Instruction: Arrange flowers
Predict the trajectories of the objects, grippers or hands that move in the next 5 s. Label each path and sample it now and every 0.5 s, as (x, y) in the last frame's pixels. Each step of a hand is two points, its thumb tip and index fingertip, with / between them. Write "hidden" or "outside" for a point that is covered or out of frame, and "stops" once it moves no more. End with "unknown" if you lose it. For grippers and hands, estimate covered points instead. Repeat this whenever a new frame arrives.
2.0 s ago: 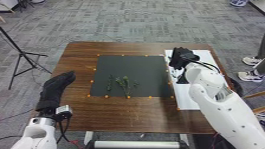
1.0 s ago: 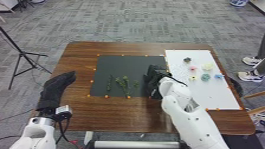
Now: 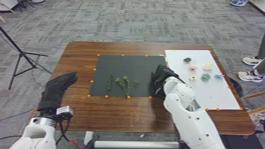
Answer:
dark green forked stem: (154, 83) (151, 84) (150, 84) (149, 84) stops
right hand: (153, 83)/(154, 79) (149, 83)/(150, 79) (149, 83)/(149, 78) (148, 83)/(147, 78) (152, 84)/(146, 77) (159, 76)/(151, 72) (148, 81)/(143, 74) (142, 89)/(138, 83) (140, 93)/(137, 88) (141, 94)/(138, 89) (142, 93)/(140, 89)

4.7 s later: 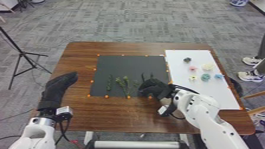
white flower with dark centre: (193, 78) (193, 78) (193, 78) hidden (193, 78) (193, 78) (193, 78) (194, 78) hidden hidden (129, 61)
left hand: (77, 78)/(77, 72) (77, 78)/(76, 72) (77, 78)/(77, 72) (78, 77)/(77, 72) (78, 77)/(77, 72) (79, 77)/(78, 71) (79, 77)/(78, 71) (79, 77)/(78, 71) (75, 77)/(74, 71) (65, 79)/(65, 73) (60, 81)/(59, 75)
right hand: (141, 94)/(139, 89) (142, 93)/(141, 89) (139, 93)/(135, 88) (155, 68)/(153, 57) (183, 69)/(184, 57) (189, 76)/(191, 66) (190, 84)/(192, 74) (192, 82)/(192, 76) (184, 74)/(185, 68) (158, 59)/(159, 55) (126, 62)/(128, 57)

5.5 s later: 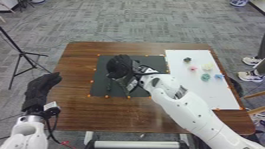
white flower with dark centre: (111, 75) (103, 80) (97, 79) (106, 73) (102, 74) (100, 79) (99, 80) (99, 81) (97, 82) (95, 83) (94, 84)
left hand: (61, 78)/(59, 72) (62, 78)/(60, 72) (65, 77)/(63, 71) (69, 76)/(67, 70) (71, 73)/(69, 67) (72, 72)/(71, 66) (73, 71)/(71, 65) (73, 71)/(71, 65) (72, 72)/(70, 65) (71, 72)/(70, 66) (70, 73)/(69, 67)
right hand: (108, 76)/(108, 71) (102, 81)/(102, 76) (95, 80)/(94, 75) (100, 73)/(99, 68) (96, 74)/(96, 69) (96, 79)/(95, 74) (95, 81)/(94, 75) (95, 81)/(95, 75) (96, 81)/(96, 75) stops

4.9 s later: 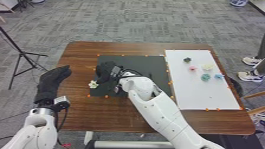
white flower with dark centre: (94, 84) (94, 84) (95, 84) (99, 84) (102, 84) stops
left hand: (71, 72)/(69, 66) (68, 78)/(66, 72) (67, 79)/(66, 73) (67, 78)/(66, 72) (68, 77)/(66, 71) (69, 77)/(67, 71) (68, 78)/(66, 72) (67, 79)/(66, 73) (68, 80)/(67, 74) stops
right hand: (97, 82)/(98, 75) (92, 87)/(90, 81) (91, 89)/(89, 84) (95, 89)/(93, 85) (98, 90)/(96, 86) (95, 91)/(94, 85) (103, 71)/(101, 63) (126, 62)/(125, 54) (156, 69)/(157, 62) (185, 76)/(189, 71) (198, 79)/(203, 74)

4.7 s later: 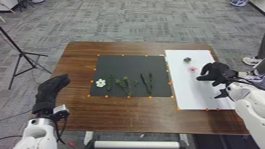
round teal flower: hidden hidden hidden hidden hidden hidden (168, 63) (127, 68) (116, 66) (112, 67) (107, 66)
left hand: (69, 81)/(67, 74) (69, 81)/(68, 74) (69, 81)/(68, 74) (70, 81)/(68, 74) (70, 81)/(68, 74) (69, 80)/(67, 74) (68, 80)/(67, 74) (68, 79)/(66, 73) (70, 77)/(68, 70) (72, 76)/(70, 69) (74, 75)/(71, 68)
right hand: (197, 79)/(202, 74) (199, 78)/(204, 74) (201, 78)/(206, 73) (201, 80)/(207, 75) (198, 78)/(203, 74) (191, 72)/(195, 69) (165, 62)/(167, 59) (125, 67)/(126, 63) (113, 66)/(114, 61) (110, 66)/(109, 61) (104, 65)/(106, 60)

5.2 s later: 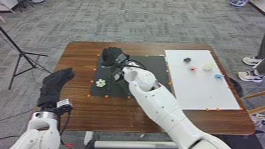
round teal flower: (105, 65) (108, 68) (110, 68) (109, 69) (109, 70) (110, 72) stops
left hand: (74, 75)/(72, 68) (76, 73)/(73, 66) (77, 71)/(76, 65) (77, 70)/(75, 64) (77, 71)/(75, 64) (77, 71)/(75, 64) (77, 71)/(75, 65) (77, 71)/(75, 65) (77, 73)/(75, 66) (73, 74)/(71, 68) (72, 75)/(70, 69)
right hand: (102, 64)/(104, 59) (105, 67)/(105, 62) (107, 67)/(107, 62) (106, 68)/(106, 62) (106, 69)/(107, 63) (107, 71)/(108, 64) (106, 73)/(108, 65) (103, 72)/(108, 62) (102, 60)/(107, 50) (159, 36)/(164, 25) (194, 52)/(199, 42)

